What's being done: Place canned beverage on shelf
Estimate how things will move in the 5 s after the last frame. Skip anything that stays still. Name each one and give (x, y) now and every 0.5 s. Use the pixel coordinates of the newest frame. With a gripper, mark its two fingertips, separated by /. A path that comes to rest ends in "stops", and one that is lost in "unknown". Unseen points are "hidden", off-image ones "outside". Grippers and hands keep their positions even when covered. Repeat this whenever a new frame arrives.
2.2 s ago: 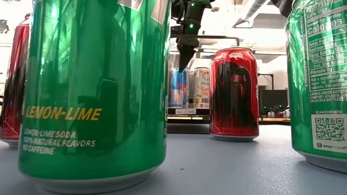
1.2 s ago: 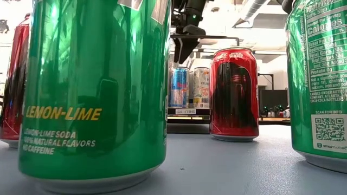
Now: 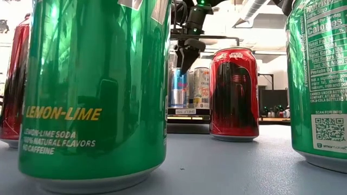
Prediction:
robot's right gripper: (183, 75)/(179, 75) (183, 76)/(181, 76) (184, 75)/(184, 73) (183, 73)/(183, 71) (178, 49)/(178, 50) (183, 64)/(183, 64) (177, 63)/(177, 63) (177, 66)/(177, 66) (178, 68)/(178, 68) (192, 65)/(192, 65) outside

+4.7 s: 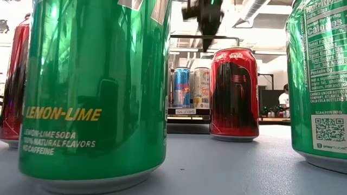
robot's right gripper: (204, 52)/(204, 52) outside outside outside outside outside outside outside outside outside outside

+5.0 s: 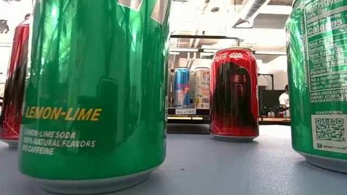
tall silver Red Bull can: hidden hidden (164, 66) (181, 72) (182, 81) stops
robot's left gripper: outside (152, 4)/outside (160, 35)/(175, 31) (175, 48)/(191, 44) (177, 53)/(194, 49) (186, 40)/(204, 34) outside outside outside stops
robot's right gripper: outside outside outside outside outside outside outside (176, 8)/(188, 18) (175, 29)/(186, 39) (183, 43)/(194, 51) (177, 43)/(189, 52)

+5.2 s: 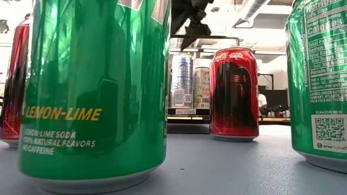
tall silver Red Bull can: (182, 81) (182, 81) (182, 81) (182, 81) (184, 81) (189, 79) (196, 76) (189, 75) (182, 77) stops
robot's right gripper: (170, 37)/(180, 48) (159, 26)/(169, 42) (180, 40)/(191, 52) (176, 43)/(190, 55) (179, 67)/(194, 74) (186, 68)/(192, 71) (200, 58)/(191, 61) (199, 58)/(186, 61) (194, 56)/(185, 58) (207, 53)/(204, 58) outside

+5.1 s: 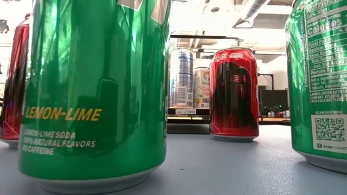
tall silver Red Bull can: (182, 78) (182, 78) (182, 78) (182, 78) (183, 77) (183, 79) (186, 79) (189, 80) stops
robot's left gripper: outside (174, 16)/(171, 5) (185, 31)/(181, 22) (191, 44)/(186, 36) (190, 53)/(185, 45) (183, 63)/(187, 53) (181, 64)/(194, 51) (197, 46)/(209, 27) (173, 44)/(182, 37) (188, 34)/(192, 22) (193, 37)/(193, 26)

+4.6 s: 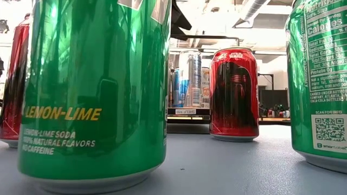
tall silver Red Bull can: (190, 80) (190, 80) (189, 80) (191, 80) (194, 79) (186, 79) (173, 80) (164, 80) (166, 80) (169, 80) (175, 80)
robot's left gripper: (187, 35)/(192, 22) (193, 41)/(194, 31) (196, 55)/(196, 48) (186, 65)/(190, 59) (187, 62)/(197, 53) (178, 62)/(191, 55) (166, 63)/(180, 58) (158, 63)/(172, 60) (159, 64)/(176, 59) (162, 64)/(183, 57) (167, 63)/(187, 54)

